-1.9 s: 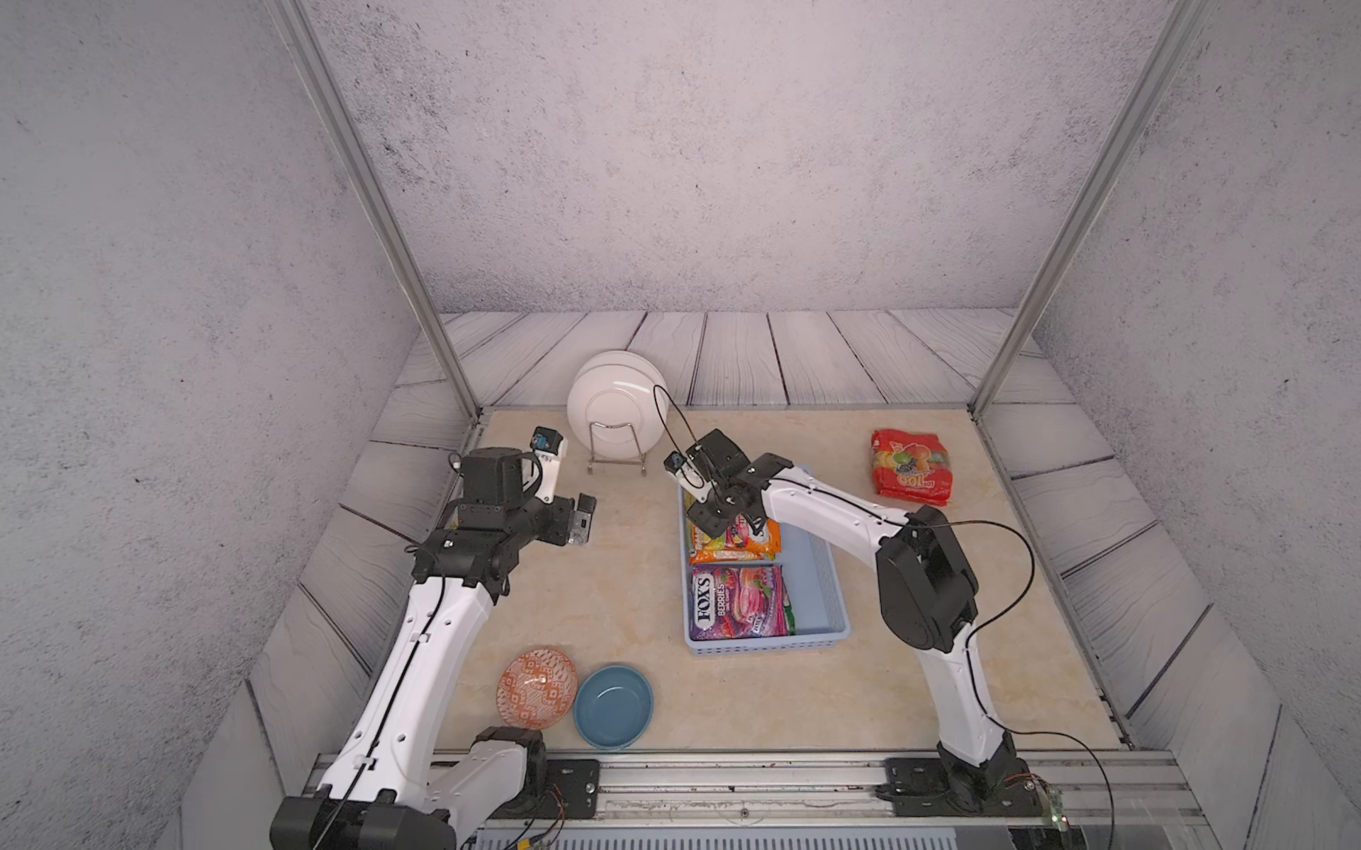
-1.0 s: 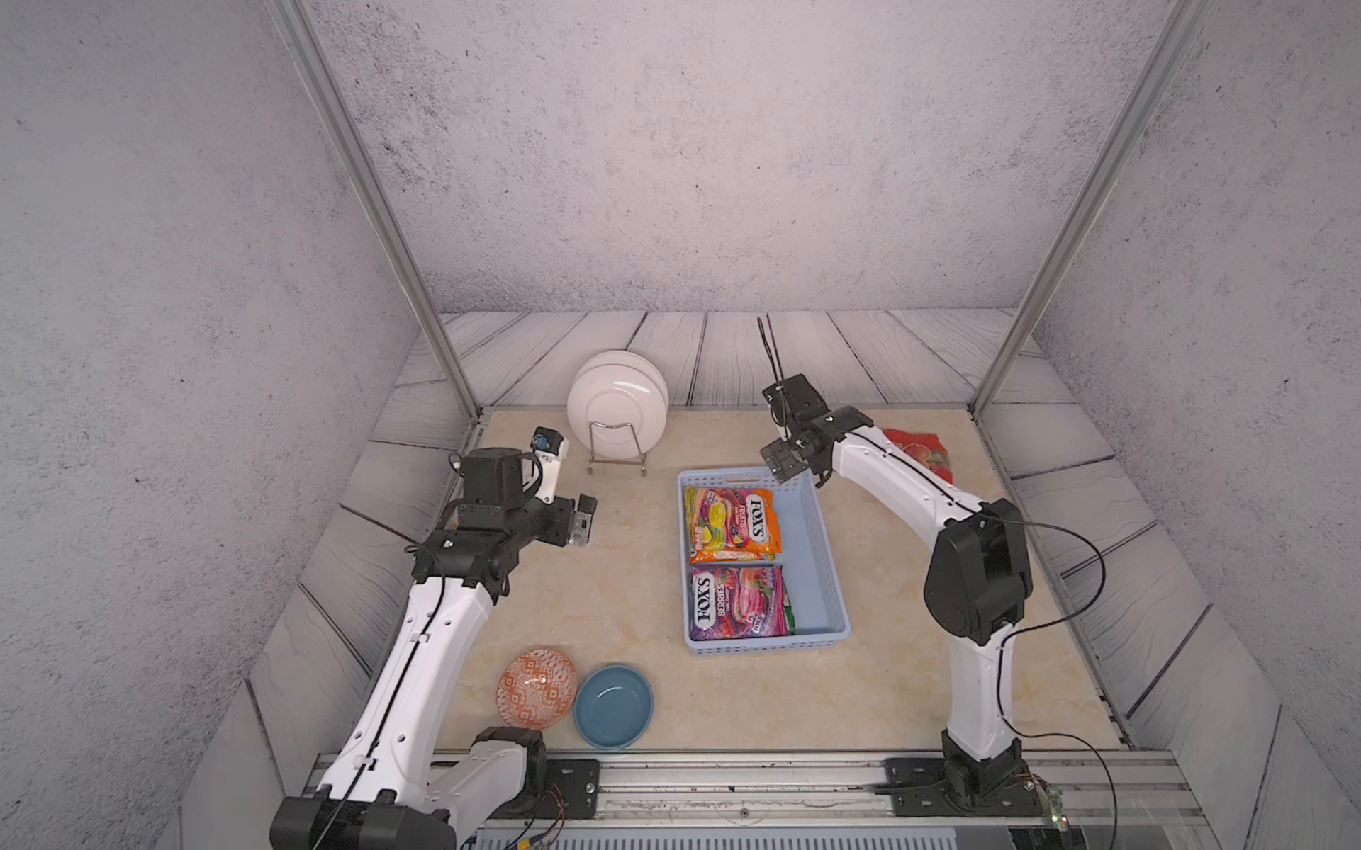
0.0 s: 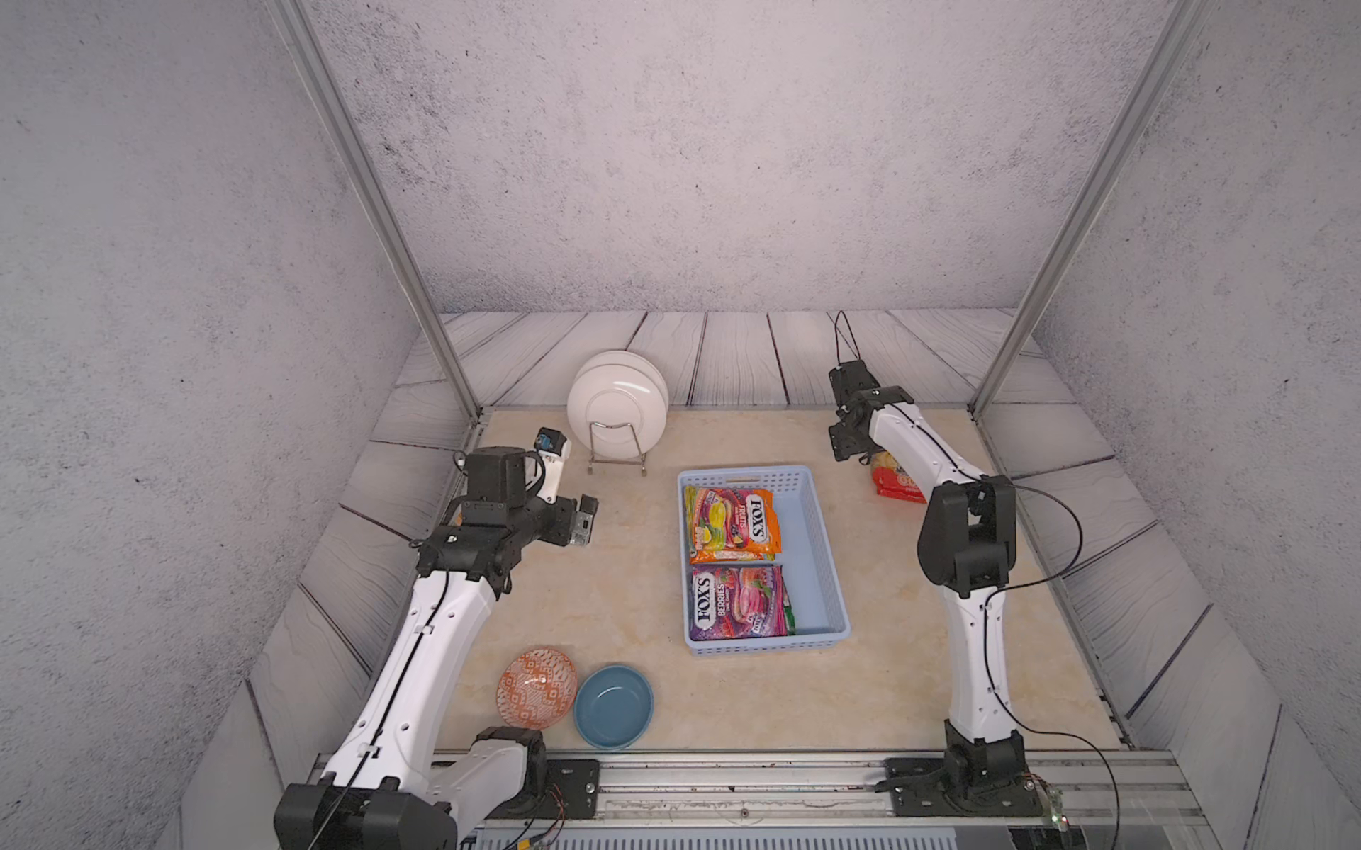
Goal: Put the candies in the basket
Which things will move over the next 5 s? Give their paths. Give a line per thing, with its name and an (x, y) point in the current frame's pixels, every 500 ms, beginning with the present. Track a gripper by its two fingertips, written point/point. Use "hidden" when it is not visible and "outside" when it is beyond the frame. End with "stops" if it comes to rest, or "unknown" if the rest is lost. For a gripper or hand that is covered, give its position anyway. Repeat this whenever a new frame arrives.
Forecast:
red candy bag: (910, 465) (910, 466) (912, 467) (905, 473) (855, 463) (789, 462) (729, 474) (719, 489) (721, 495) (724, 500) (726, 509)
robot's right gripper: (851, 447)/(897, 437) (865, 463)/(907, 457) (879, 466)/(889, 465) (879, 467)/(881, 466) (842, 445)/(844, 444) (795, 446)/(795, 445) (747, 459)/(747, 458) (731, 481)/(731, 479) (731, 480)/(731, 478) (737, 475)/(737, 473) (730, 531)/(733, 507)

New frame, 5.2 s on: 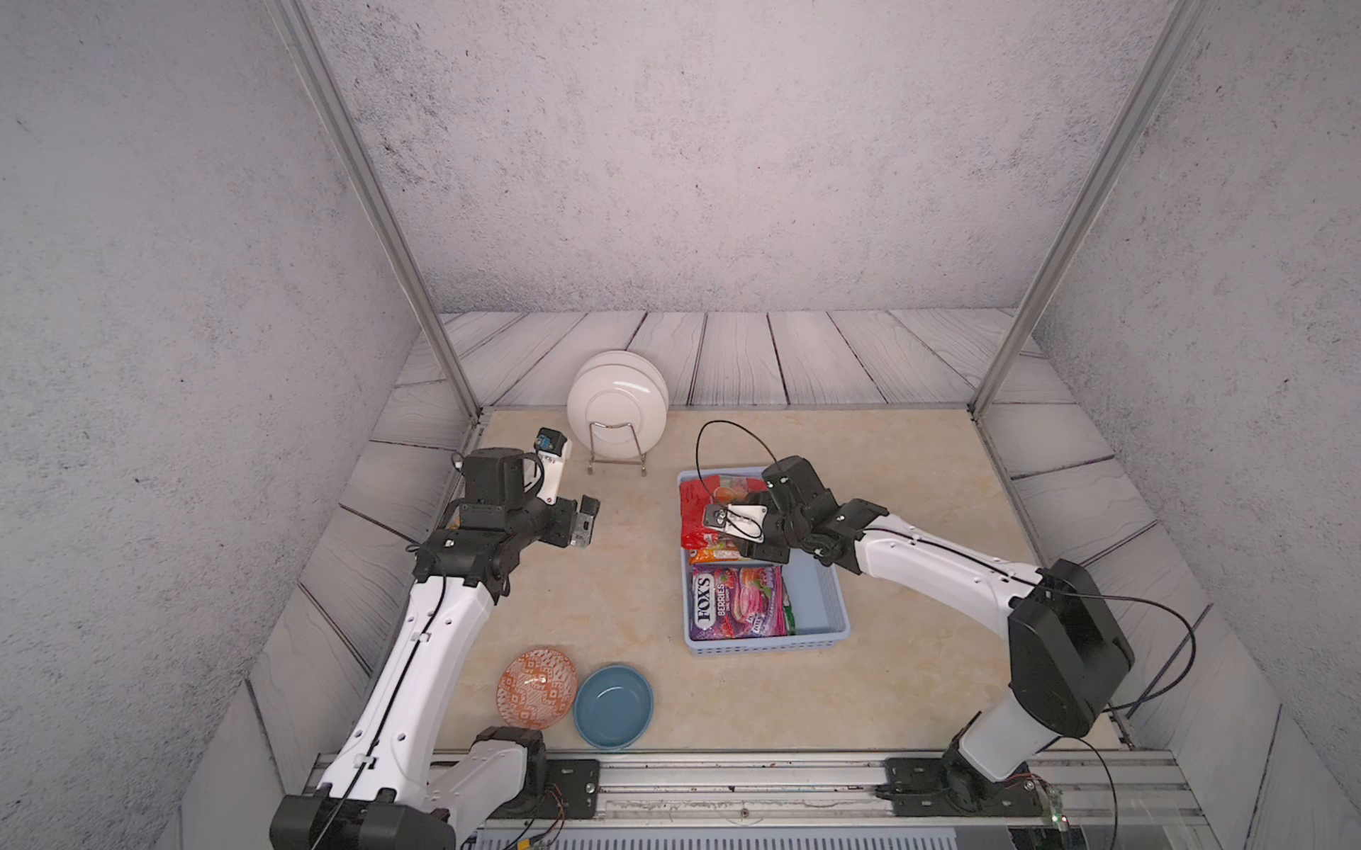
robot's left gripper: (541, 490)/(597, 505) (542, 490)/(598, 505) (542, 490)/(599, 505) (542, 490)/(598, 505) (542, 491)/(598, 505) (527, 489)/(585, 499) (503, 487)/(561, 497) (504, 496)/(554, 512) (506, 511)/(542, 528) (506, 516)/(539, 533) (501, 523)/(519, 532)
robot's right gripper: (736, 543)/(740, 511) (712, 513)/(738, 477) (702, 512)/(735, 488) (706, 519)/(731, 489) (719, 514)/(747, 480) (769, 518)/(805, 478) (821, 549)/(864, 505) (836, 557)/(883, 517) stops

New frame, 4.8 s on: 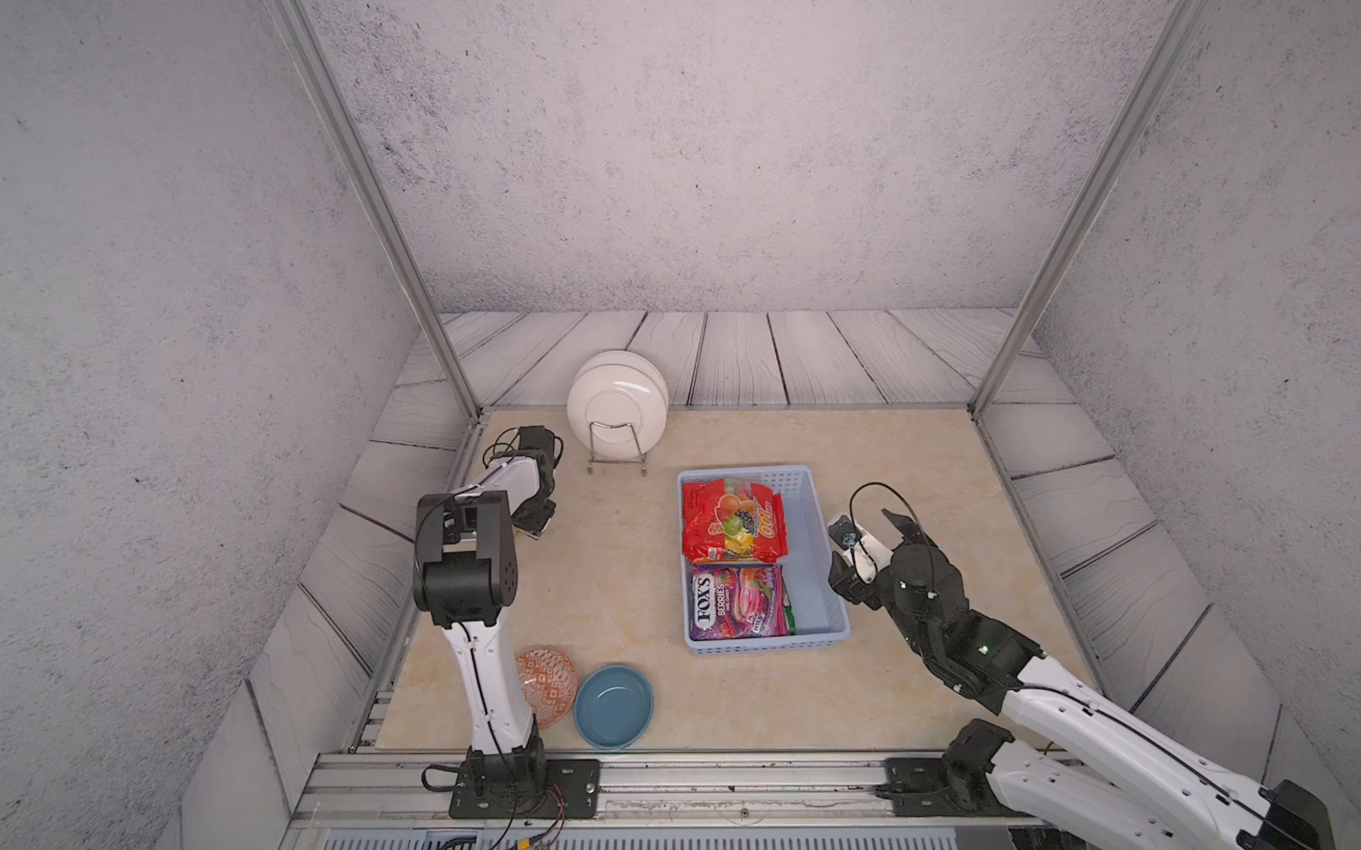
orange Fox's candy bag: hidden hidden hidden (542, 492) (621, 460) (704, 489) (746, 534) (760, 561) (753, 575) (750, 584) (748, 590)
robot's left gripper: (497, 515)/(527, 531) (505, 525)/(515, 531) (510, 527)/(515, 530) (528, 502)/(533, 504) (596, 472)/(600, 476) (670, 498)/(673, 504) (720, 536)/(722, 542) (723, 568)/(725, 574) (716, 591)/(719, 596) (716, 592)/(728, 614) (727, 606)/(744, 641)
robot's right gripper: (837, 552)/(885, 513) (837, 551)/(885, 512) (837, 550)/(886, 511) (841, 545)/(892, 508) (852, 534)/(910, 506) (862, 527)/(923, 505) (875, 520)/(938, 504) stops

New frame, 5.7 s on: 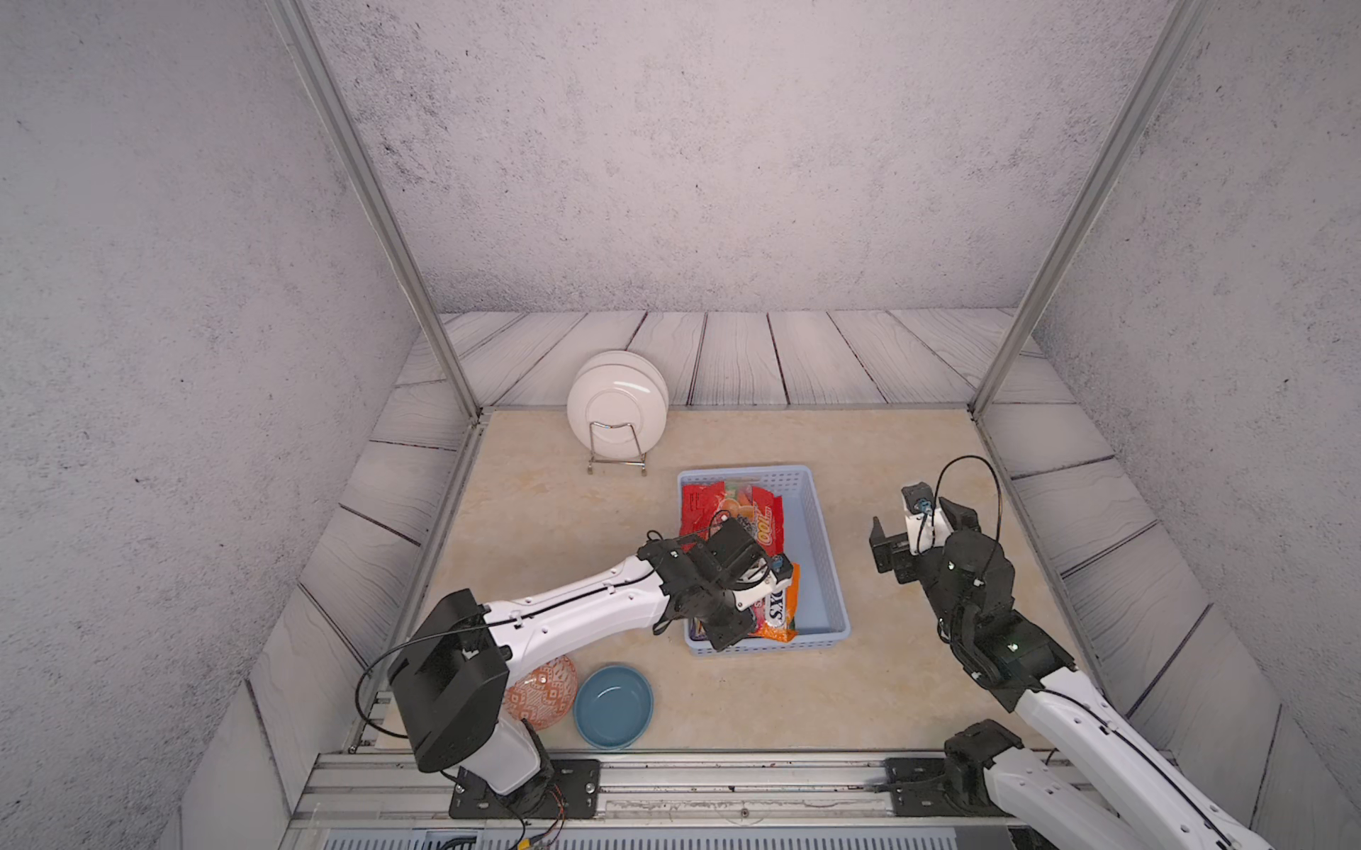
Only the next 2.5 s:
robot's left gripper: (739, 616)/(746, 629) (741, 615)/(754, 633) (701, 564)/(728, 595) (607, 500)/(657, 527) (535, 496)/(591, 506) (533, 522)/(586, 525)

